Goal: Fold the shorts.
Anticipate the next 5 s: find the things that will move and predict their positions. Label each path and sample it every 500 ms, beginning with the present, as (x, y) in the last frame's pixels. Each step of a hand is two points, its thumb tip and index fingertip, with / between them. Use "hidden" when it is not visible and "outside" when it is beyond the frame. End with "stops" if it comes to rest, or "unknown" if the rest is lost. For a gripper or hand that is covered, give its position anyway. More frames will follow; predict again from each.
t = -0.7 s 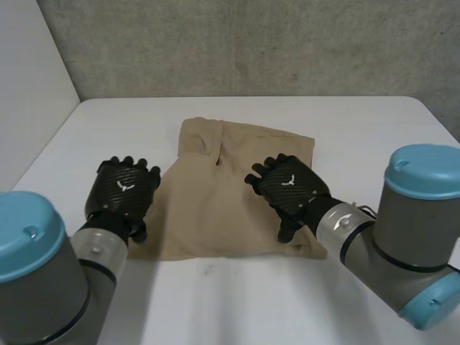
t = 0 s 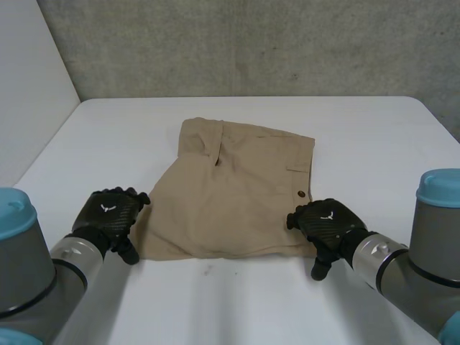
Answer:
tan shorts: (231, 194) (231, 189) (228, 182) (224, 154) (225, 126) (219, 140) (239, 217) (236, 251) (234, 253) stops
left black robot hand: (134, 261)/(147, 201) (135, 243)/(145, 206) (128, 209)/(134, 191) (119, 127)/(126, 105) (131, 77)/(140, 50) (141, 131)/(148, 104) (144, 273)/(160, 241) (147, 252)/(172, 202) (183, 203)/(211, 157) (199, 192)/(220, 168) (172, 198)/(187, 180)
right black robot hand: (317, 277)/(290, 225) (316, 240)/(300, 209) (322, 197)/(314, 182) (332, 128)/(321, 109) (322, 80)/(309, 56) (305, 124)/(289, 97) (330, 274)/(307, 251) (346, 315)/(317, 289) (342, 312)/(313, 282) stops

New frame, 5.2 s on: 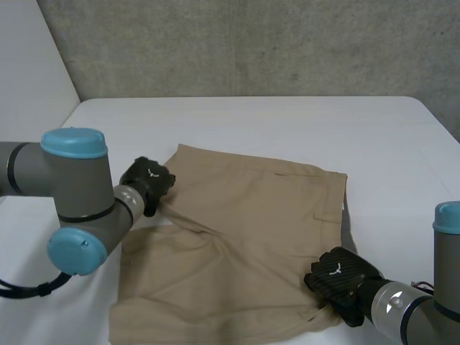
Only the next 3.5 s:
tan shorts: (232, 252) (232, 250) (234, 243) (241, 233) (250, 226) (259, 218) (260, 204) (259, 201)
left black robot hand: (157, 206)/(170, 186) (143, 228)/(163, 184) (142, 259)/(158, 204) (146, 328)/(168, 273) (163, 266)/(182, 223) (180, 205)/(197, 173) (196, 168)/(211, 127) (188, 197)/(200, 136)
right black robot hand: (339, 313)/(310, 285) (336, 302)/(310, 273) (327, 268)/(313, 247) (330, 257)/(319, 238) (337, 241)/(323, 219) (345, 224)/(326, 201) (345, 173)/(327, 130) (342, 215)/(325, 169)

